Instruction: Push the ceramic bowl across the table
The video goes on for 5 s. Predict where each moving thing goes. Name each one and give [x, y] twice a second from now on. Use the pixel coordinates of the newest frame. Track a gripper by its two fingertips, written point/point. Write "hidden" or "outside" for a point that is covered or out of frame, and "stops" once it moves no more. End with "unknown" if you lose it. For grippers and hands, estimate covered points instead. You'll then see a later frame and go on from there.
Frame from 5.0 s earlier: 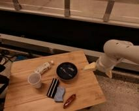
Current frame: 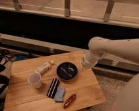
robot's right gripper: [80, 70]/[82, 70] [77, 72]/[79, 71] [75, 75]/[77, 74] [73, 76]/[75, 76] [70, 77]/[72, 77] [68, 78]/[69, 77] [65, 79]/[67, 78] [62, 81]/[64, 81] [63, 81]/[65, 80] [62, 79]/[73, 76] [71, 67]/[84, 66]

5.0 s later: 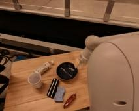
robot's right gripper: [71, 67]/[84, 66] [81, 67]/[88, 66] [82, 68]/[83, 68] [78, 70]/[79, 70] [75, 73]/[76, 73] [71, 74]/[72, 74] [68, 74]/[73, 73] [67, 71]/[78, 70] [67, 71]/[74, 70] [70, 71]/[71, 70] [72, 71]/[78, 70]

